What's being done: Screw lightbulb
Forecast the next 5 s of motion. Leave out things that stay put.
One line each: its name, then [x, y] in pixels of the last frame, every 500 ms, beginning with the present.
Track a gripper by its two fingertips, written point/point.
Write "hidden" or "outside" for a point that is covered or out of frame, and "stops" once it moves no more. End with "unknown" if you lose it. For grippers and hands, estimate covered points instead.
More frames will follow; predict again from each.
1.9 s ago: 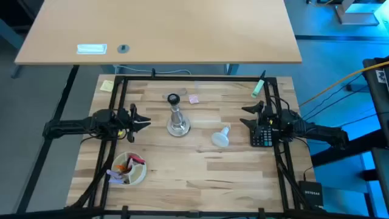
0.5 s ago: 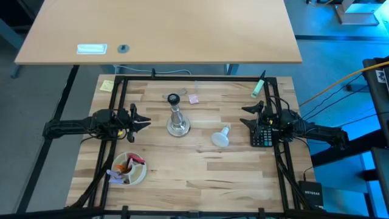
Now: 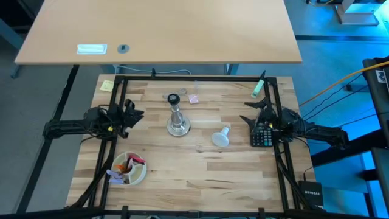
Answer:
white light bulb: [221, 137] [221, 137] [221, 137] [221, 137] [221, 137] [221, 137] [220, 140] [214, 151] stops
robot's left gripper: [145, 113]/[144, 116] [145, 116]/[144, 118] [169, 143]/[169, 143] [190, 154]/[189, 157] [205, 145]/[205, 152] [229, 131]/[232, 136] [224, 131]/[227, 135] [222, 141]/[223, 145] [216, 139]/[215, 144] [204, 134]/[203, 138] [206, 146]/[205, 150]
robot's right gripper: [239, 115]/[244, 104] [239, 120]/[242, 108] [240, 120]/[242, 109] [240, 122]/[241, 112] [234, 124]/[237, 114] [234, 121]/[238, 110] [234, 122]/[238, 111] [235, 135]/[234, 124] [234, 139]/[232, 128] [229, 140]/[228, 130] [220, 143]/[219, 133]

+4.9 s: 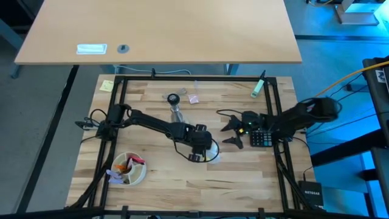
white light bulb: [210, 152] [216, 153] [221, 154] [219, 155] [225, 152] [227, 150] [228, 149] [228, 149] [225, 147] [217, 141] [211, 137]
robot's left gripper: [205, 143]/[204, 148] [210, 150]/[208, 155] [213, 141]/[213, 146] [216, 141]/[212, 151] [219, 144]/[216, 152] [222, 144]/[220, 151] [221, 146]/[220, 152] [224, 146]/[223, 153] [224, 145]/[223, 150] [203, 144]/[204, 151] [200, 139]/[201, 146]
robot's right gripper: [222, 142]/[221, 132] [213, 141]/[212, 131] [217, 133]/[217, 122] [233, 120]/[235, 108] [233, 121]/[235, 109] [233, 120]/[236, 108] [233, 120]/[236, 108] [233, 120]/[236, 109] [236, 118]/[238, 106] [233, 126]/[232, 113] [220, 136]/[216, 121]

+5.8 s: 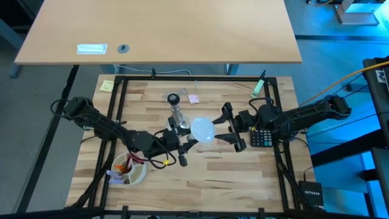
white light bulb: [202, 131] [201, 130] [195, 129] [188, 129] [166, 107] [159, 99] [158, 96] [157, 93] [159, 91] [162, 90] [164, 89]
robot's left gripper: [200, 130]/[202, 137] [200, 128]/[202, 135] [200, 128]/[203, 134] [196, 129]/[198, 136] [172, 102]/[176, 109] [164, 88]/[169, 94] [161, 87]/[166, 94] [163, 91]/[167, 97] [170, 93]/[175, 99] [169, 90]/[174, 96] [168, 87]/[173, 91]
robot's right gripper: [213, 136]/[209, 125] [209, 132]/[209, 131] [202, 132]/[202, 130] [207, 132]/[206, 128] [203, 122]/[205, 110] [177, 120]/[178, 108] [171, 117]/[172, 107] [171, 116]/[171, 111] [167, 117]/[168, 112] stops

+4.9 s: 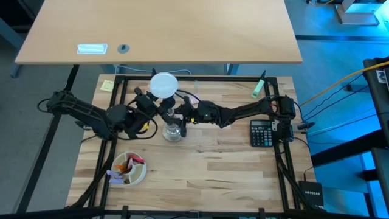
white light bulb: [164, 88] [165, 95] [166, 101] [167, 109] [166, 115] [168, 105] [169, 93] [172, 82] [173, 82] [172, 82] [169, 81]
silver lamp base with socket: [172, 122] [174, 126] [176, 131] [180, 139] [187, 143] [184, 134] [180, 122] [176, 111] stops
robot's left gripper: [168, 87]/[173, 91] [170, 90]/[175, 95] [172, 96]/[176, 101] [179, 112]/[179, 119] [181, 120]/[179, 127] [184, 109]/[183, 115] [178, 96]/[180, 103] [178, 85]/[181, 91] [178, 85]/[181, 91] [177, 83]/[180, 89] [176, 81]/[179, 86]
robot's right gripper: [165, 118]/[166, 112] [166, 117]/[167, 112] [168, 123]/[168, 117] [176, 143]/[172, 138] [185, 150]/[180, 146] [178, 135]/[175, 130] [172, 115]/[172, 109] [169, 106]/[170, 101] stops

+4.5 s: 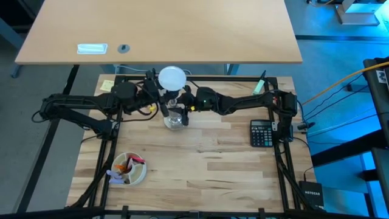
white light bulb: [172, 82] [169, 81] [168, 84] [167, 83] [167, 82] [166, 84] [167, 88] [165, 96] [165, 101] [167, 102] [169, 104]
silver lamp base with socket: [174, 111] [175, 112] [176, 114] [176, 114] [176, 114] [175, 114] [178, 119] [184, 129] [186, 134] stops
robot's left gripper: [177, 83]/[180, 89] [176, 81]/[179, 86] [169, 87]/[171, 93] [168, 85]/[171, 91] [174, 82]/[177, 87] [175, 86]/[178, 91] [179, 94]/[180, 99] [180, 104]/[180, 110] [183, 111]/[181, 118] [181, 119]/[178, 125] [184, 109]/[180, 119]
robot's right gripper: [168, 106]/[169, 101] [168, 108]/[169, 103] [171, 111]/[172, 106] [170, 112]/[170, 107] [169, 112]/[170, 107] [169, 112]/[170, 107] [172, 118]/[171, 113] [176, 132]/[172, 127] [181, 139]/[177, 135] [182, 141]/[178, 138] [178, 137]/[174, 133]

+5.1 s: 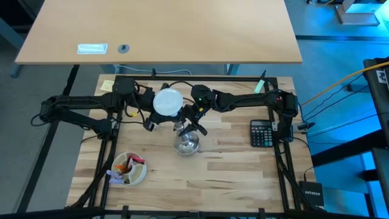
white light bulb: [169, 104] [162, 97] [165, 90] [168, 78] [166, 77] [165, 74] [164, 74] [163, 74] [166, 78] [169, 89] [172, 100]
silver lamp base with socket: [183, 135] [181, 126] [178, 120] [180, 111] [179, 104] [176, 101] [176, 101] [177, 102] [179, 109] [183, 123] [186, 137]
robot's left gripper: [184, 108]/[179, 119] [174, 99]/[172, 111] [169, 92]/[168, 104] [165, 86]/[167, 97] [162, 88]/[165, 97] [163, 80]/[171, 89] [164, 72]/[174, 79] [166, 70]/[172, 75] [172, 77]/[176, 83] [183, 94]/[184, 101] [186, 107]/[184, 114]
robot's right gripper: [177, 135]/[173, 131] [173, 126]/[170, 121] [171, 118]/[169, 113] [173, 110]/[172, 104] [171, 102]/[170, 96] [169, 98]/[169, 92] [169, 98]/[169, 93] [169, 98]/[169, 93] [172, 108]/[170, 103] [181, 128]/[176, 124] [182, 138]/[177, 134]

